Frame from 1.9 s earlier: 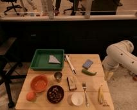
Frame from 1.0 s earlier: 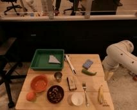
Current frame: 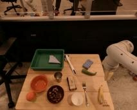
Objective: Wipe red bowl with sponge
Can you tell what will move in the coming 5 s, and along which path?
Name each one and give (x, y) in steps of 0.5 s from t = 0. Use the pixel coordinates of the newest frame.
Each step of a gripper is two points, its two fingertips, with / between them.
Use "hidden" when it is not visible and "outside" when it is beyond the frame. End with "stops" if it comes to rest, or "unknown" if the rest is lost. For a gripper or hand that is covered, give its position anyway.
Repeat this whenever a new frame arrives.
robot's right gripper: (106, 79)/(102, 64) (107, 79)/(100, 64) (106, 75)/(96, 63) (103, 73)/(93, 62) (103, 73)/(93, 62) (100, 72)/(91, 60) (98, 69)/(89, 59) (97, 68)/(88, 58) (95, 68)/(87, 59) (94, 67)/(85, 58) (92, 67)/(83, 58)

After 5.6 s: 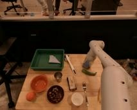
blue sponge: (87, 64) (87, 62) (86, 60) (84, 60) (81, 61) (79, 62) (75, 62) (67, 62) (62, 63) (59, 64) (55, 65)
robot's right gripper: (90, 68)/(83, 61) (87, 64)/(87, 63) (88, 60)/(87, 60) (85, 59)/(84, 59) (79, 62)/(79, 61) (79, 63)/(78, 62) (78, 62)/(77, 62) (69, 62)/(69, 61) (59, 63)/(59, 63) (57, 64)/(57, 63) (57, 65)/(56, 64)

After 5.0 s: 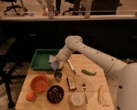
blue sponge: (55, 65) (45, 68) (39, 73) (38, 78) (37, 81) (36, 84) (36, 84) (36, 83) (37, 84) (38, 85) (38, 86)
robot's right gripper: (57, 65)/(56, 64) (46, 66)/(45, 66) (40, 72)/(40, 72) (39, 77)/(38, 77) (39, 79)/(38, 79) (37, 83)/(36, 82) (37, 83)/(36, 83) (37, 82)/(37, 82) (34, 81)/(33, 81) (36, 85)/(35, 84) (39, 85)/(38, 84)

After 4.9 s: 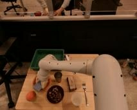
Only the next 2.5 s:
blue sponge: (38, 86) (37, 84) (36, 83) (39, 85) (42, 86) (39, 83)
robot's right gripper: (38, 86)/(37, 85) (39, 82)/(38, 82) (35, 83)/(35, 82) (39, 84)/(38, 84) (42, 85)/(42, 84) (40, 82)/(39, 82)

